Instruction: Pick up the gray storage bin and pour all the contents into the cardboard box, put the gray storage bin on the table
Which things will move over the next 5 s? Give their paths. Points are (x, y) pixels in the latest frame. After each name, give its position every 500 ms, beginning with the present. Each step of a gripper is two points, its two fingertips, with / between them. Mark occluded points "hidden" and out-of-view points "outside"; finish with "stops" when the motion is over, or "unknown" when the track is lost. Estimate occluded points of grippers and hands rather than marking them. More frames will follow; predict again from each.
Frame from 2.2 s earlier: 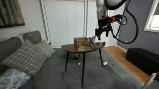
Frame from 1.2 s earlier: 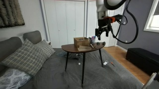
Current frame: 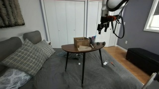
gripper: (105, 32)/(100, 34) (102, 30)/(97, 32) (98, 33)/(94, 34) (98, 33)/(94, 34) (98, 33)/(94, 34) (97, 33)/(94, 35) (95, 34)/(92, 36) (94, 36)/(91, 37) (93, 37)/(91, 38) (92, 38)/(91, 39) (92, 39)/(91, 39)

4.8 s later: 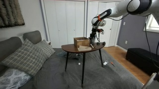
gray mesh storage bin: (92, 41) (92, 41) (92, 41) (92, 39) (91, 36) (91, 32) (87, 31) (83, 31) (80, 32) (78, 34) (78, 34)
bunch of colored markers: (93, 39) (93, 39) (93, 39) (92, 38) (92, 35) (91, 32) (88, 31) (84, 31) (81, 32) (79, 33) (79, 34)
gripper: (92, 39)/(91, 39) (92, 39)/(91, 40) (92, 40)/(92, 40) (92, 40)/(92, 40) (92, 37)/(92, 37) (91, 32)/(91, 33) (88, 29)/(87, 29) (84, 29)/(84, 29) (81, 31)/(81, 31) (79, 32)/(79, 31) (79, 32)/(79, 32)

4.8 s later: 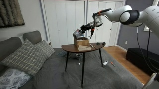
gray mesh storage bin: (78, 34) (78, 35) (78, 35) (78, 35) (79, 32) (79, 30) (79, 29) (79, 29) (82, 27) (86, 29) (89, 32)
bunch of colored markers: (79, 34) (79, 35) (79, 35) (79, 36) (81, 33) (82, 35) (84, 39) stops
gripper: (79, 32)/(79, 32) (80, 32)/(80, 32) (79, 33)/(79, 32) (80, 33)/(80, 32) (81, 29)/(81, 29) (82, 29)/(82, 29) (82, 27)/(82, 27) (82, 27)/(82, 26) (84, 25)/(85, 25) (88, 26)/(88, 26) (89, 30)/(89, 30)

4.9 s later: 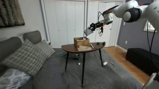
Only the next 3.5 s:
gray mesh storage bin: (88, 31) (91, 34) (93, 37) (95, 39) (95, 40) stops
gripper: (89, 30)/(88, 29) (91, 32)/(90, 32) (93, 37)/(92, 37) (93, 38)/(93, 38) (93, 39)/(93, 39) (93, 40)/(92, 40) (94, 37)/(91, 37) (97, 34)/(93, 32)

